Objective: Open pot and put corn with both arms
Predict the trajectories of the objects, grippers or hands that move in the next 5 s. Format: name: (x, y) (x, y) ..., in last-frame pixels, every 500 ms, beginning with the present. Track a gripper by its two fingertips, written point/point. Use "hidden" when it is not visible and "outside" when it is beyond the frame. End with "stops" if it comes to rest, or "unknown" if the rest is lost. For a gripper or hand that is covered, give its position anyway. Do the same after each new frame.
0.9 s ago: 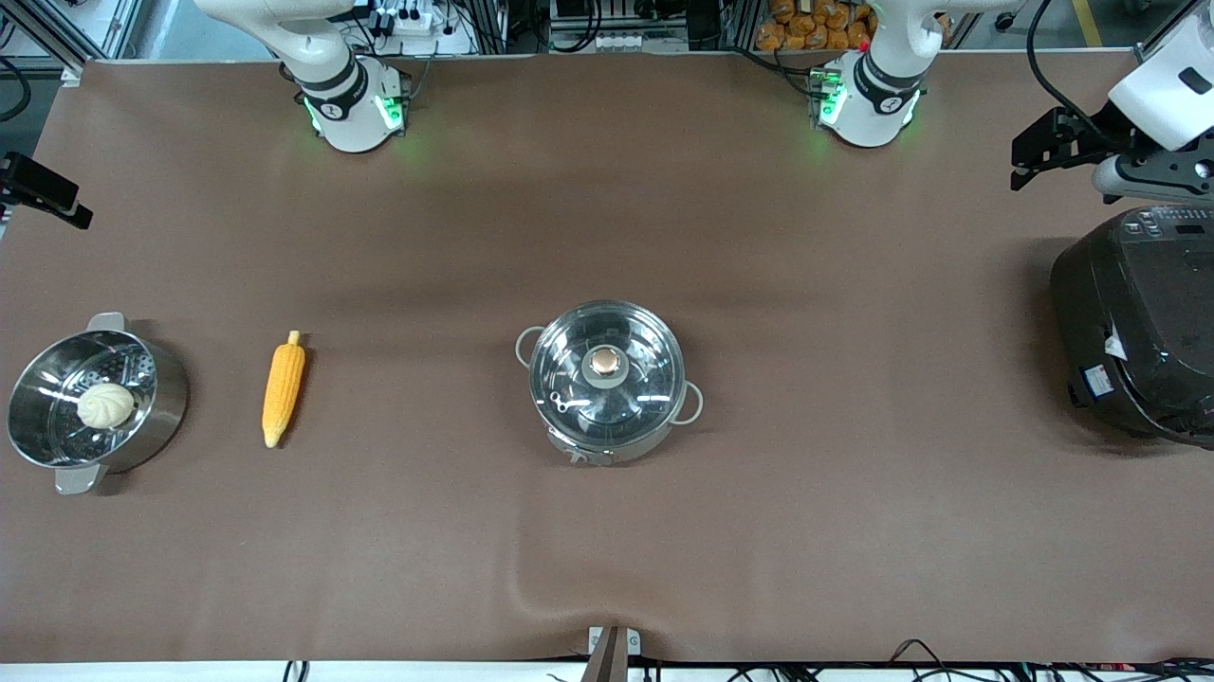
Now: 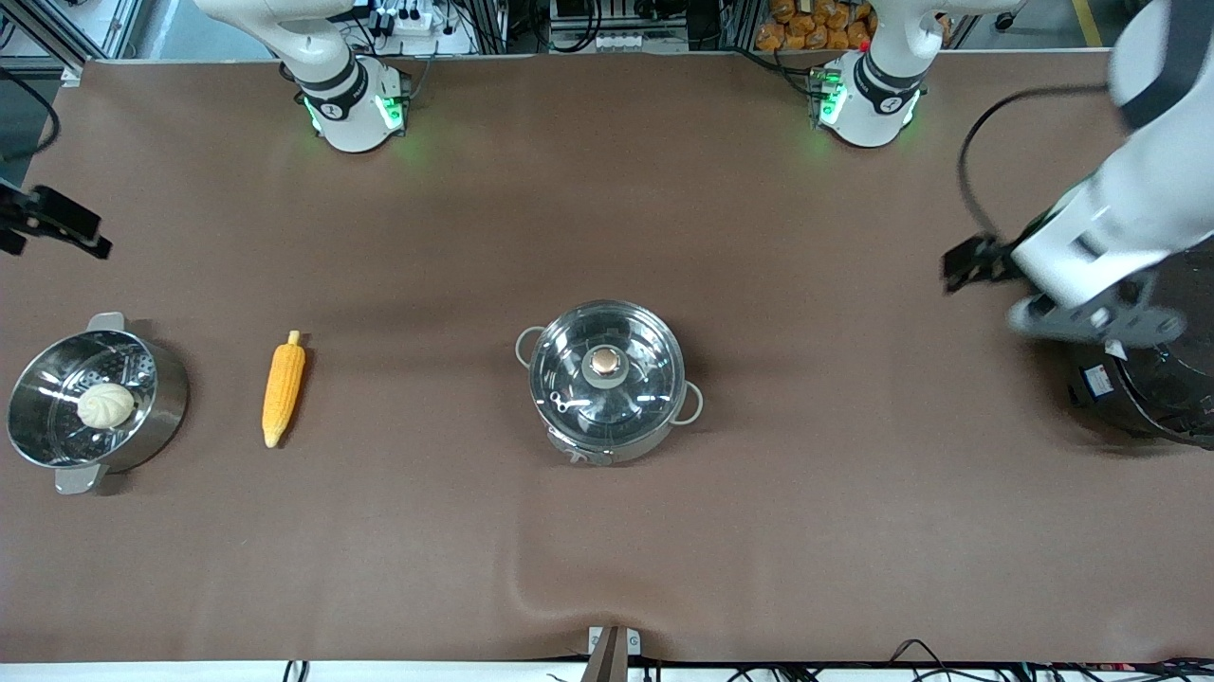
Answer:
yellow corn cob: (283, 388) (283, 388) (283, 388) (283, 388) (283, 388) (272, 385) (275, 395) (401, 395) (519, 378) (580, 374) (592, 371)
glass pot lid with knob: (607, 373) (607, 373) (607, 373) (607, 373) (607, 373) (607, 372) (690, 404) (855, 453) (839, 438) (835, 427) (835, 424)
robot's left gripper: (947, 292)/(1025, 300) (732, 390)/(797, 388) (630, 386)/(693, 387) (585, 358)/(644, 364) (580, 355)/(634, 360) (589, 359)/(620, 359) (662, 395)/(695, 388) (872, 461)/(896, 442) (833, 432)/(856, 417) (835, 431)/(880, 406) (927, 395)/(985, 370)
robot's right gripper: (28, 250)/(107, 254) (132, 321)/(200, 321) (198, 388)/(255, 390) (238, 381)/(289, 382) (252, 386)/(300, 387) (266, 381)/(290, 381) (258, 396)/(283, 392) (391, 397)/(413, 392) (543, 369)/(566, 367) (589, 369)/(609, 370) (567, 362)/(617, 369)

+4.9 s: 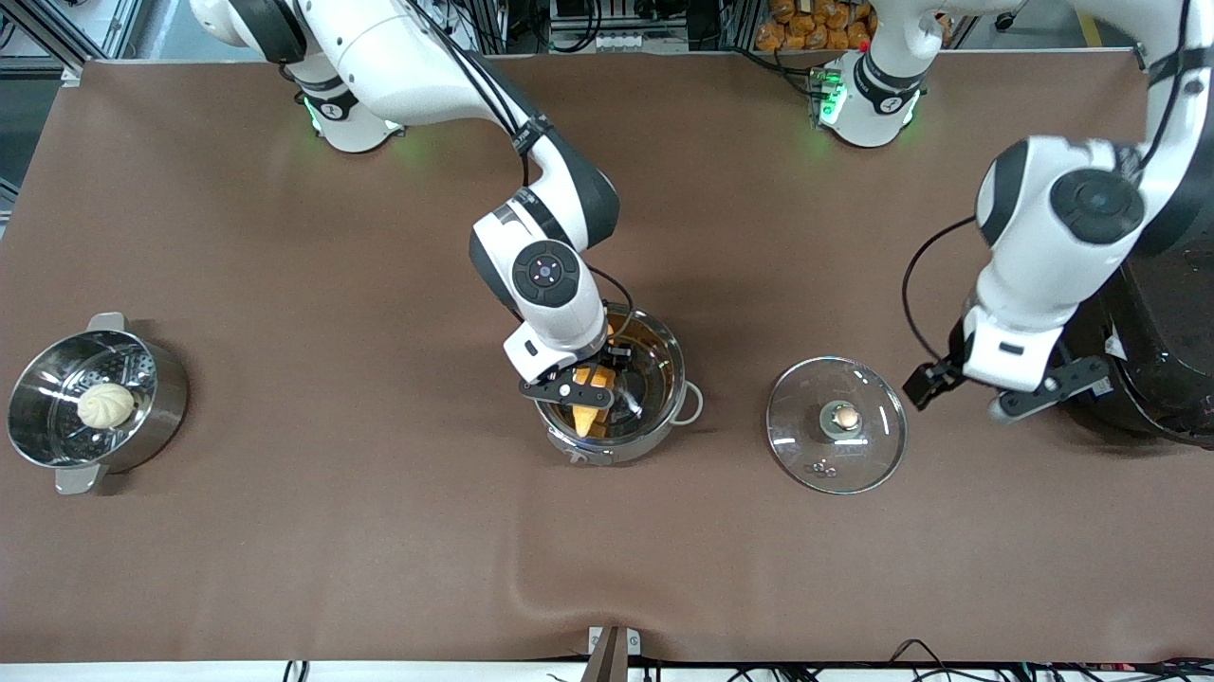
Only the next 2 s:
robot's left gripper: (917, 409)/(973, 383) (961, 292)/(1035, 279) (985, 204)/(1069, 207) (1003, 198)/(1089, 209) (993, 213)/(1077, 219)
robot's right gripper: (572, 364)/(616, 370) (470, 380)/(531, 385) (264, 396)/(329, 396) (144, 327)/(216, 329) (88, 278)/(162, 280)

